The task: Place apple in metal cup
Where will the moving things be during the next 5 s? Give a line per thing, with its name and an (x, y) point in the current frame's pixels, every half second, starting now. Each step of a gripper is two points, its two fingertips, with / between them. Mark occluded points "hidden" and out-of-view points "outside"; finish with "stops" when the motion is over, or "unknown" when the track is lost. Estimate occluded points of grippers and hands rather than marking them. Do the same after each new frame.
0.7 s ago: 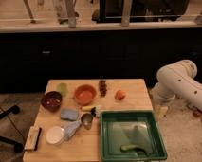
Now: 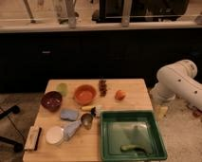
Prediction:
robot's right gripper: (156, 118)/(150, 95) (156, 117)/(150, 95) (154, 118)/(146, 96) (154, 120)/(145, 98) (151, 119)/(141, 97) (148, 116)/(137, 95) (146, 114)/(136, 94) (146, 113)/(135, 94) (145, 111)/(134, 93) (143, 109)/(132, 91) (141, 106)/(130, 89)

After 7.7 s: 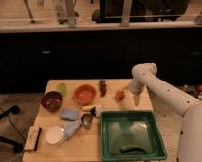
red apple: (120, 95) (120, 95) (120, 95) (120, 95) (120, 95) (119, 96) (118, 96) (117, 97) (116, 97) (115, 98) (114, 98)
robot's right gripper: (134, 105)/(123, 91) (133, 105)/(121, 90) (126, 103)/(115, 89) (126, 103)/(115, 89) (125, 103)/(116, 92) (123, 101)/(118, 95) (123, 101)/(119, 96) (123, 101)/(119, 96) (122, 101)/(119, 97) (122, 99)/(119, 95) (120, 97)/(119, 96)

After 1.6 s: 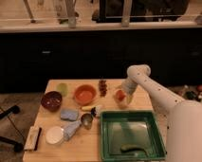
red apple: (120, 95) (119, 95) (118, 96) (118, 96) (117, 97) (116, 97) (115, 98) (114, 98) (113, 99) (112, 99) (111, 100)
robot's right gripper: (126, 103)/(115, 90) (125, 103)/(116, 93) (123, 101)/(118, 96) (123, 101)/(119, 96) (123, 101)/(119, 95) (122, 100)/(119, 97) (122, 99)/(119, 96) (120, 97)/(119, 96) (118, 98)/(116, 97) (114, 99)/(113, 98) (110, 101)/(109, 100)

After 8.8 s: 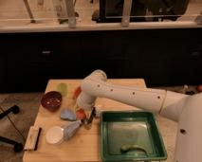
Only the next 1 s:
red apple: (81, 114) (84, 113) (85, 112)

